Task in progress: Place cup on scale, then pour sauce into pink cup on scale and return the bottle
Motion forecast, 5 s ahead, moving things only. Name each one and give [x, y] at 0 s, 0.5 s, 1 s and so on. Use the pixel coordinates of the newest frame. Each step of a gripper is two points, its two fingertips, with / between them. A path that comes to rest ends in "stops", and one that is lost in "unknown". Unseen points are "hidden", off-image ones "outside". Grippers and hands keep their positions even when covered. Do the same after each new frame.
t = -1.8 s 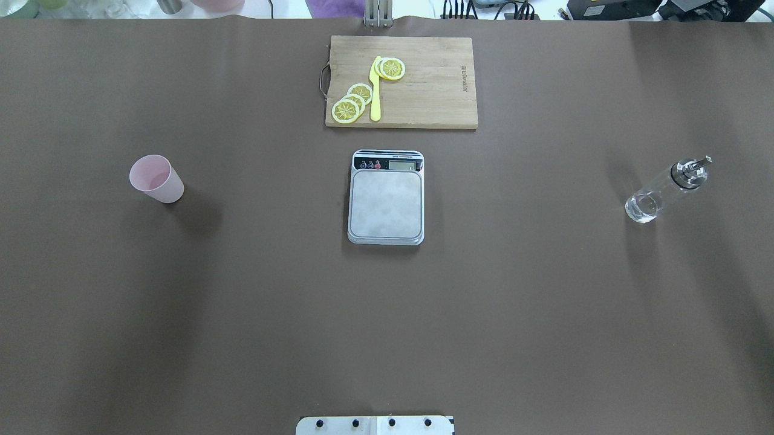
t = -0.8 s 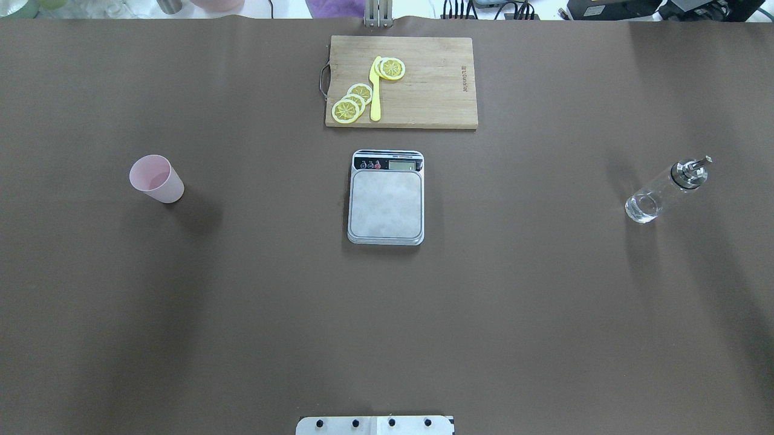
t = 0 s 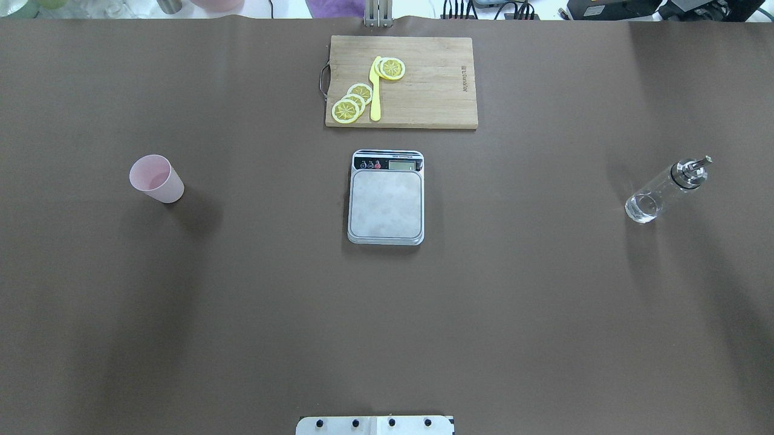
robot's left gripper: outside outside outside outside outside/[3, 150] [32, 153]/[66, 146] [98, 161]/[126, 159] [118, 164]/[139, 163] [125, 164]/[138, 163] [127, 165]/[138, 165] [131, 167]/[140, 167]
robot's right gripper: outside outside outside [759, 188]/outside outside outside outside stops

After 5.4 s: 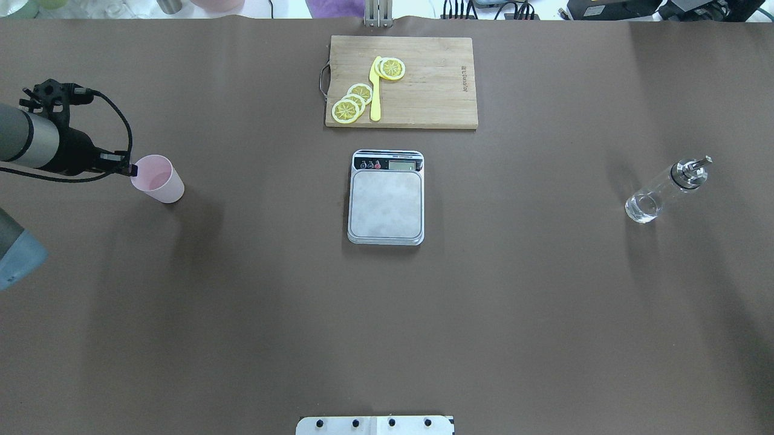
pink plastic cup: [157, 179] [162, 174] [204, 168] [250, 162] [319, 173] [352, 179] [372, 182] [383, 188] [386, 192] stops
robot's left gripper: [134, 168]/[140, 168] [139, 165]/[139, 165] [161, 148]/[162, 147] [236, 147]/[237, 146] [294, 156]/[294, 155] [328, 160]/[329, 160] [360, 162]/[361, 162] [362, 167]/[363, 167] [366, 171]/[367, 171] [369, 172]/[370, 172] [353, 172]/[389, 164]

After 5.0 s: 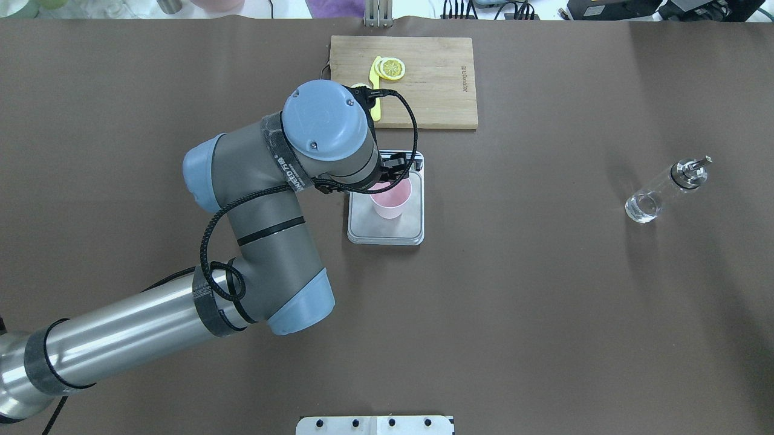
robot's left gripper: [355, 172]/[388, 164] [301, 161]/[352, 156] [185, 124]/[237, 132] outside/[45, 116] outside outside stops
robot's right gripper: outside outside [770, 210]/outside [766, 214]/outside [761, 219]/outside [733, 214]/[753, 183] [708, 207]/[724, 174] [689, 208]/[702, 174] [676, 208]/[689, 173] [665, 206]/[677, 171] [661, 206]/[673, 171]

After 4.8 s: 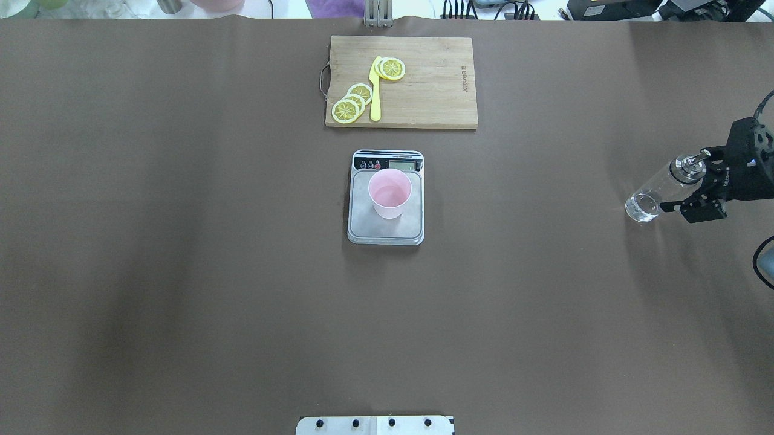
robot's right gripper: [661, 206]/[674, 171] [659, 207]/[671, 172] [656, 209]/[668, 173] [653, 211]/[664, 176] [650, 212]/[661, 177] [649, 214]/[660, 179] [649, 215]/[659, 180] [649, 216]/[659, 182] [647, 213]/[654, 189] stops

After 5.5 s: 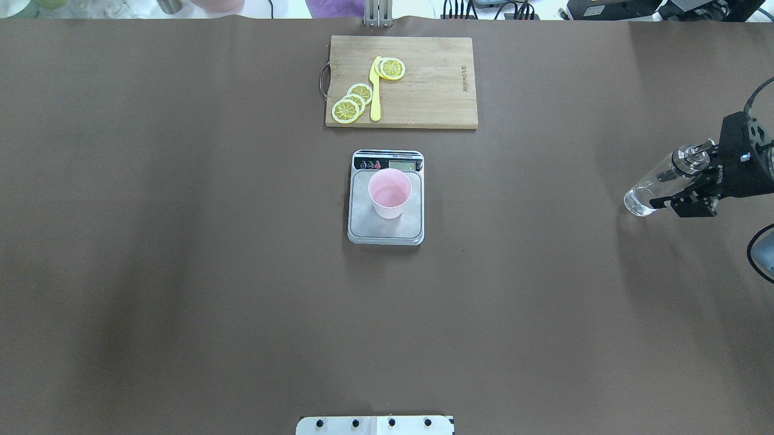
clear glass bottle with metal spout: [666, 179] [663, 165] [661, 151] [657, 137] [634, 132] [589, 136] [566, 137] [552, 156] [538, 169] hidden hidden
robot's right gripper: [652, 202]/[658, 178] [660, 190]/[668, 167] [658, 177]/[668, 155] [637, 161]/[650, 139] [609, 159]/[626, 136] [579, 165]/[601, 139] [556, 167]/[579, 140] [548, 183]/[570, 153] [541, 190]/[560, 158] [525, 189]/[542, 157] [509, 188]/[524, 155]

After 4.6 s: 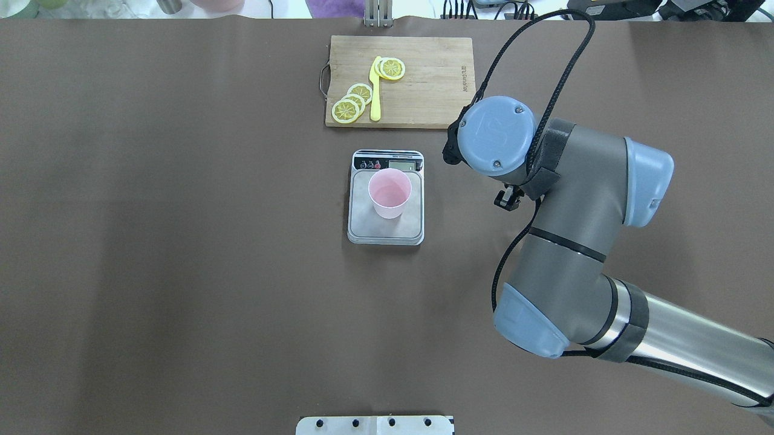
robot's right gripper: [523, 189]/[539, 157] [506, 187]/[522, 155] [497, 185]/[512, 153] [494, 187]/[507, 153] [485, 187]/[497, 153] [490, 189]/[501, 155] [490, 191]/[501, 157] [491, 191]/[502, 157] [495, 192]/[506, 158] [500, 196]/[511, 161] [500, 201]/[510, 166]

